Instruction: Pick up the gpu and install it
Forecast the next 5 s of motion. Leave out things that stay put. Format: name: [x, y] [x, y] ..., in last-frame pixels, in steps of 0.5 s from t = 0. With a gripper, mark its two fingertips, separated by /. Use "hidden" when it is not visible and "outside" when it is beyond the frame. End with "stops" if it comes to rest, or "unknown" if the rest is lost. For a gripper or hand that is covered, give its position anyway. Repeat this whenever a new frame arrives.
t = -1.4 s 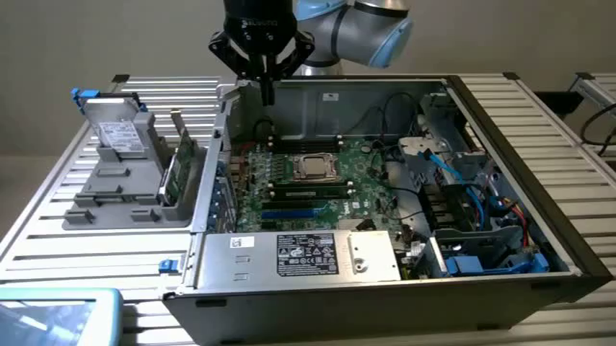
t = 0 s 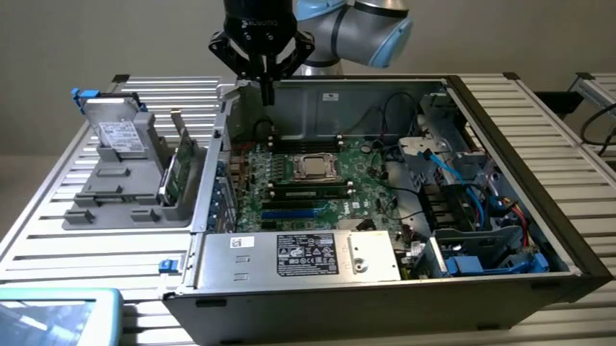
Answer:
gripper: [268, 100]/[267, 100] [259, 101]/[258, 101] [243, 102]/[241, 102] [227, 103]/[225, 103] [210, 104]/[209, 104] [194, 106]/[193, 106] [178, 107]/[177, 107] [162, 109]/[161, 109] [148, 112]/[147, 112] [136, 116]/[135, 116] [135, 116]/[134, 116]

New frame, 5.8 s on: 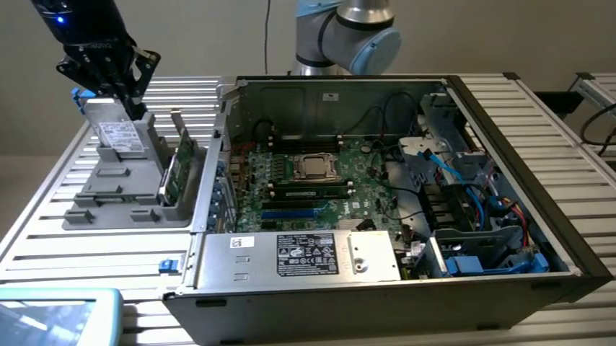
gripper: [138, 115]/[137, 115] [138, 115]/[137, 115] [138, 115]/[137, 115] [141, 115]/[135, 115] [146, 115]/[128, 116] [144, 118]/[122, 119] [148, 122]/[126, 123] [159, 127]/[138, 127] [161, 129]/[139, 130] [162, 131]/[141, 132] [164, 135]/[143, 136]

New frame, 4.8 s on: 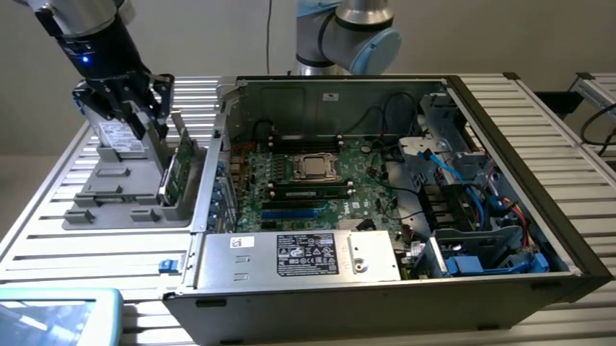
gripper: [163, 133]/[142, 134] [164, 136]/[143, 138] [165, 140]/[144, 142] [166, 144]/[145, 145] [168, 148]/[148, 149] [171, 152]/[150, 153] [174, 156]/[150, 157] [176, 160]/[152, 161] [178, 164]/[154, 165] [181, 167]/[157, 168] [182, 169]/[159, 170]

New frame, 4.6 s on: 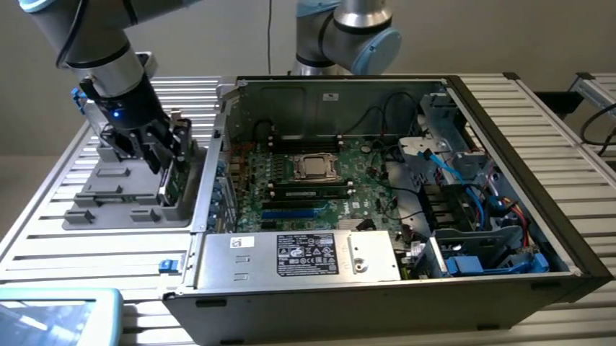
green graphics card: [177, 166] [177, 166] [177, 166] [177, 166] [177, 166] [177, 166] [176, 167] [175, 167] [173, 164] [169, 158] [166, 150]
gripper: [181, 168]/[158, 169] [183, 170]/[159, 171] [184, 171]/[161, 172] [185, 171]/[162, 172] [185, 172]/[162, 173] [181, 173]/[167, 173] [179, 173]/[169, 173] [178, 174]/[168, 174] [177, 170]/[167, 170] [174, 162]/[163, 162] [171, 154]/[160, 155]

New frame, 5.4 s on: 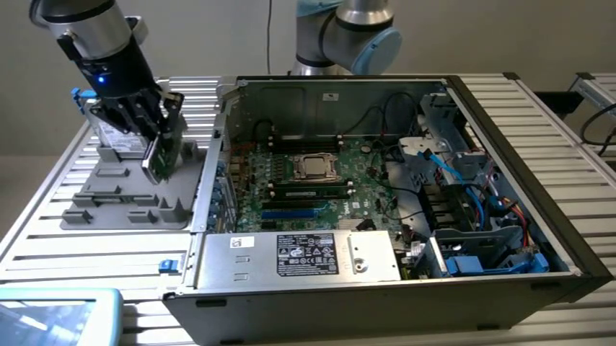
green graphics card: [163, 144] [159, 135] [156, 126] [152, 116] [151, 106] [155, 95] [162, 86] [171, 78] [188, 76] [204, 75] [220, 74]
gripper: [168, 147]/[157, 147] [163, 137]/[152, 137] [159, 126]/[147, 126] [156, 114]/[144, 115] [155, 103]/[142, 103] [159, 91]/[146, 91] [168, 80]/[154, 80] [178, 71]/[164, 70] [194, 68]/[180, 68] [211, 68]/[197, 68] [227, 68]/[213, 68]

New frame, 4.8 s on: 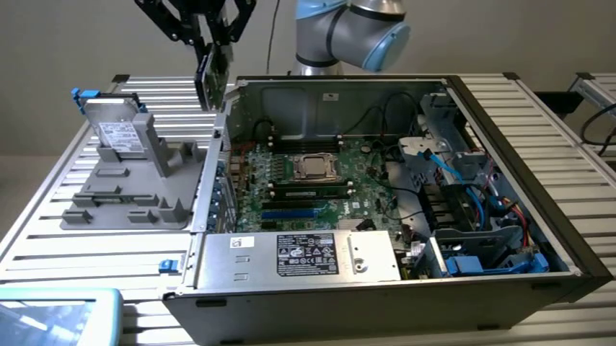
green graphics card: [214, 74] [229, 75] [243, 76] [258, 78] [274, 81] [289, 84] [304, 87] [321, 95] [331, 100] [336, 105] [336, 105]
gripper: [221, 68]/[207, 68] [234, 68]/[221, 68] [248, 69]/[234, 68] [263, 69]/[249, 69] [280, 71]/[266, 71] [296, 77]/[283, 77] [309, 84]/[295, 83] [325, 91]/[312, 90] [336, 97]/[322, 96] [338, 101]/[325, 101] [338, 101]/[325, 101]

